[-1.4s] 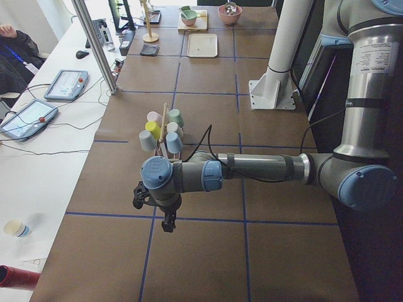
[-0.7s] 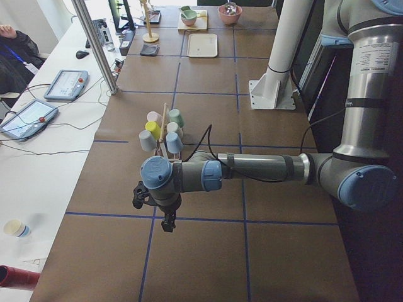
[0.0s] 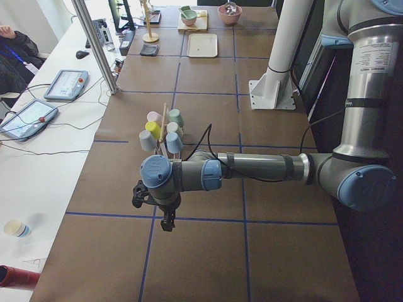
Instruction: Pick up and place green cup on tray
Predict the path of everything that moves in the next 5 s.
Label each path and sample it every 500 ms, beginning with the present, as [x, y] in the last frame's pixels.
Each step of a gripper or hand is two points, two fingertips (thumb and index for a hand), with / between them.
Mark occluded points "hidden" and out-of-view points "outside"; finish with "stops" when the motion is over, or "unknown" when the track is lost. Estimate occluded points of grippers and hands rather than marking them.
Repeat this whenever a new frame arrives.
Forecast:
person's hand: [9, 32]/[14, 36] [9, 32]/[14, 36] [9, 32]/[14, 36] [8, 29]/[12, 32] [7, 24]/[8, 23] [6, 19]/[3, 14] outside outside outside outside outside
robot's right gripper: [199, 3]/outside [196, 2]/outside [196, 10]/[196, 5] [196, 16]/[198, 12] [201, 26]/[202, 21] [203, 33]/[204, 28] [204, 37]/[205, 31] stops

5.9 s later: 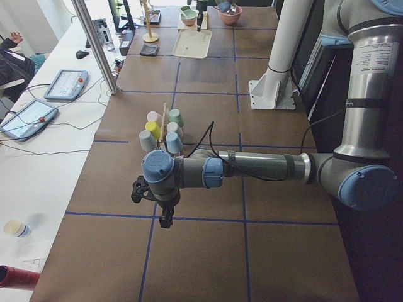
cream rectangular tray: [192, 43] [192, 62] [196, 78] [199, 90] [199, 91] stops
robot's left gripper: [170, 223]/[176, 200] [170, 224]/[177, 201] [170, 224]/[177, 201] [170, 224]/[177, 201] [169, 223]/[176, 200] [160, 203]/[170, 182] [156, 161]/[171, 145] [161, 137]/[178, 131] [169, 107]/[186, 111] [181, 99]/[196, 110] [181, 100]/[194, 112]
robot's right gripper: [199, 32]/[199, 32] [200, 50]/[200, 50] [205, 71]/[205, 70] [206, 75]/[206, 75] [205, 75]/[205, 74] [196, 63]/[199, 61] [189, 47]/[192, 43] [188, 33]/[188, 26] [189, 27]/[188, 20] stops

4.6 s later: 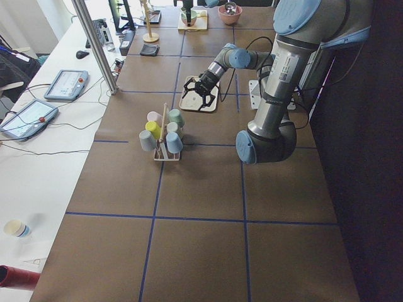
robot's left gripper: [183, 100]/[197, 111] [181, 100]/[193, 111] [179, 102]/[190, 113] [177, 107]/[187, 117] [174, 111]/[183, 122] [171, 113]/[180, 123] [170, 115]/[178, 125] [170, 117]/[178, 126] [170, 118]/[176, 126] [170, 116]/[176, 124] [169, 114]/[176, 122]

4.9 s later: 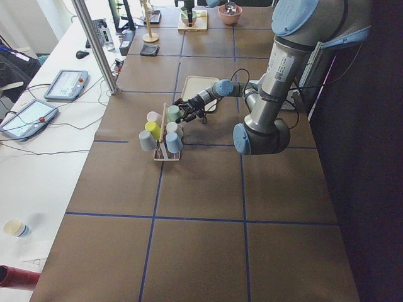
green cup: [174, 115] [174, 112] [174, 109] [174, 103] [173, 97] [172, 90] [180, 86] [188, 81] [193, 75] [194, 72] [191, 71]
robot's left gripper: [169, 114]/[176, 122] [169, 113]/[176, 121] [170, 109]/[176, 117] [169, 106]/[176, 114] [167, 100]/[174, 109] [166, 89]/[173, 99] [172, 81]/[180, 92] [181, 81]/[191, 90] [187, 74]/[197, 79] [186, 68]/[194, 68] [183, 68]/[191, 64]

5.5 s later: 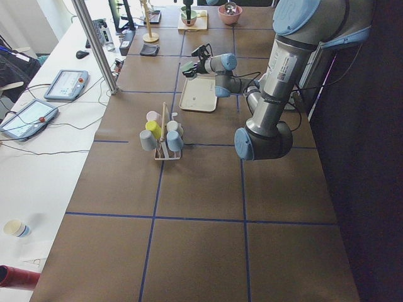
green cup: [188, 70] [189, 74] [190, 78] [191, 80] [193, 81] [195, 82] [196, 83] stops
robot's left gripper: [184, 74]/[191, 68] [184, 81]/[191, 74] [184, 82]/[191, 75] [189, 83]/[195, 76] [189, 83]/[196, 77] [191, 85]/[198, 78] [192, 86]/[198, 79] [192, 87]/[199, 80] [192, 87]/[200, 79] [191, 85]/[201, 77] [191, 67]/[201, 60]

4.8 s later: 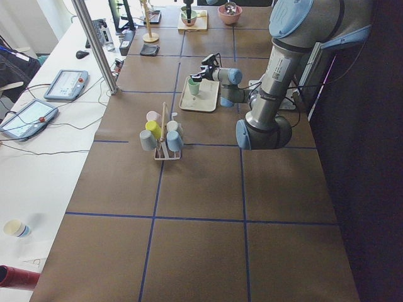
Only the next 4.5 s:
robot's left gripper: [191, 76]/[201, 69] [188, 58]/[199, 51] [171, 61]/[183, 54] [153, 89]/[165, 78] [149, 148]/[159, 131] [158, 192]/[167, 174] [165, 198]/[172, 178] [173, 220]/[180, 199] [173, 219]/[178, 196] [168, 217]/[173, 194]
robot's right gripper: [190, 24]/[189, 17] [189, 22]/[189, 16] [188, 18]/[188, 12] [187, 14]/[187, 9] [186, 13]/[187, 8] [185, 12]/[186, 7] [184, 9]/[185, 4] [184, 6]/[185, 2] [184, 2]/outside [189, 1]/outside

